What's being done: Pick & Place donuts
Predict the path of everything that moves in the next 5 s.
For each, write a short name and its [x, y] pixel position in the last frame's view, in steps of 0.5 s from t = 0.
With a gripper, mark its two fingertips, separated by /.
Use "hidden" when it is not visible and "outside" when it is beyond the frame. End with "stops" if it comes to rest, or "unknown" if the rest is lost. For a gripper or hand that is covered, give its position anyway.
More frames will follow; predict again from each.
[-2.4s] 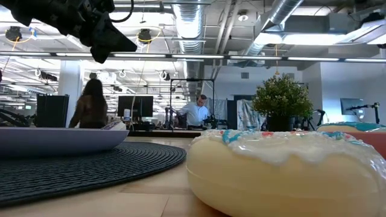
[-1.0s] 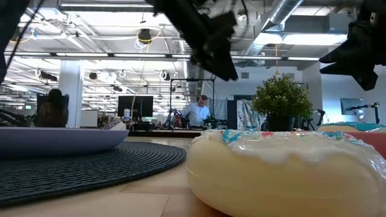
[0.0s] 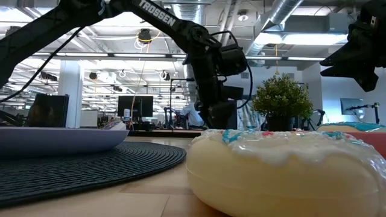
blue-iced donut: hidden hidden [273, 72] [349, 55] [355, 79] [353, 89] [357, 98] [361, 108] [362, 112] stops
robot's left gripper: [216, 137]/[223, 142] [218, 138]/[218, 138] [261, 87]/[261, 87] [362, 35]/[363, 35] [367, 85]/[367, 85] [364, 91]/[371, 91] [356, 93]/[369, 93] [354, 95]/[371, 93] [313, 50]/[320, 47] [243, 95]/[243, 95] [186, 79]/[186, 79]
robot's right gripper: [320, 66]/[320, 74] [320, 66]/[320, 74] [320, 66]/[320, 73] [315, 63]/[316, 69] stops

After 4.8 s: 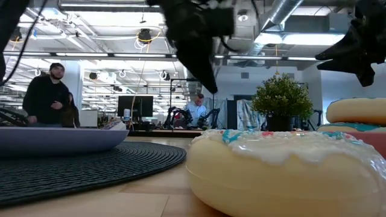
small white donut: hidden hidden hidden hidden hidden hidden [191, 65] [133, 63] [64, 87] hidden hidden
robot's left gripper: [217, 97]/[217, 97] [159, 54]/[159, 54] [132, 38]/[132, 38] [129, 44]/[128, 43] [129, 43]/[128, 43] [129, 43]/[128, 43] [129, 44]/[129, 43] [131, 38]/[131, 38] stops
robot's right gripper: [315, 60]/[316, 67] [309, 52]/[310, 60] [261, 50]/[272, 62] [247, 112]/[263, 114] [241, 139]/[258, 140] [242, 141]/[255, 141] [223, 118]/[232, 122] [127, 40]/[136, 56] [42, 96]/[63, 107] [33, 84]/[62, 106] [114, 112]/[131, 117]

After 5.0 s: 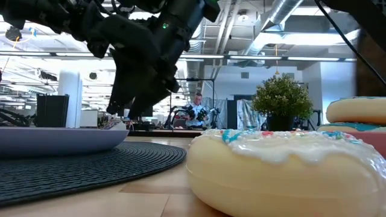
small drizzled donut: [114, 128] [114, 128] [111, 128] [103, 128] [92, 128] stops
purple plate: [37, 142] [37, 142] [36, 143] [33, 143] [29, 143] stops
robot's left gripper: [130, 36]/[130, 36] [130, 37]/[130, 36] [130, 36]/[130, 36] [130, 36]/[130, 36] [130, 36]/[130, 36] [130, 36]/[130, 36] [130, 36]/[130, 36] [130, 35]/[130, 35] [129, 35]/[129, 35] [131, 30]/[131, 30] [131, 26]/[131, 26]
robot's right gripper: [114, 112]/[131, 117] [108, 118]/[126, 120] [110, 137]/[126, 136] [114, 135]/[123, 134] [109, 127]/[119, 127] [112, 105]/[121, 107] [197, 75]/[200, 76] [258, 36]/[257, 41] [268, 74]/[244, 93] [270, 137]/[237, 137] [267, 174]/[242, 172]

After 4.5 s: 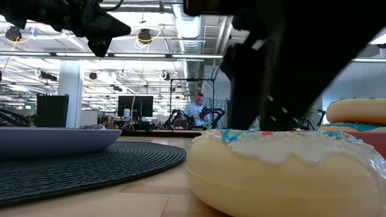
blue-iced donut: [362, 112] [362, 112] [362, 112] [362, 112] [354, 112] [343, 113] [335, 114] stops
white-iced donut with sprinkles: [288, 175] [285, 176] [297, 40] hidden hidden hidden [383, 107] [380, 108] [377, 109] stops
pink plate: [380, 148] [380, 148] [380, 148] [380, 148] [375, 148] [370, 147] [365, 147] stops
robot's left gripper: [131, 30]/[131, 30] [131, 26]/[131, 26] [131, 26]/[131, 26] [131, 25]/[131, 24] stops
robot's right gripper: [270, 137]/[237, 137] [267, 174]/[242, 172] [270, 63]/[259, 76] outside outside outside outside [375, 108]/[379, 115] outside [384, 84]/outside outside

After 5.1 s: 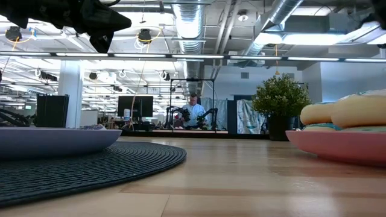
small white donut: hidden hidden hidden hidden hidden hidden hidden hidden [262, 17] [104, 57] [88, 113]
robot's left gripper: [131, 23]/[131, 22] [131, 23]/[131, 23] [131, 23]/[131, 23] [129, 20]/[129, 20] [129, 20]/[129, 19] [129, 20]/[129, 19] [129, 20]/[129, 19] [129, 20]/[129, 19] [129, 19]/[129, 19] [126, 16]/[126, 16] [127, 16]/[127, 16]
robot's right gripper: outside outside outside outside outside outside outside outside [252, 9]/[267, 30] [98, 63]/[115, 76] [78, 103]/[98, 116]

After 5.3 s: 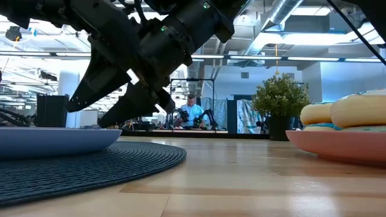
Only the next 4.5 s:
robot's left gripper: [128, 17]/[128, 17] [128, 18]/[128, 17] [134, 28]/[134, 28] [141, 41]/[141, 41] [140, 37]/[140, 37] [140, 38]/[140, 38] [141, 40]/[141, 40] [122, 50]/[122, 50] [103, 55]/[103, 55] [100, 51]/[100, 51]
robot's right gripper: [75, 109]/[101, 124] [149, 83]/[162, 95] [273, 83]/[273, 83] [281, 73]/[280, 73] [306, 63]/[306, 63] [314, 46]/[314, 46] [309, 53]/[309, 53] stops

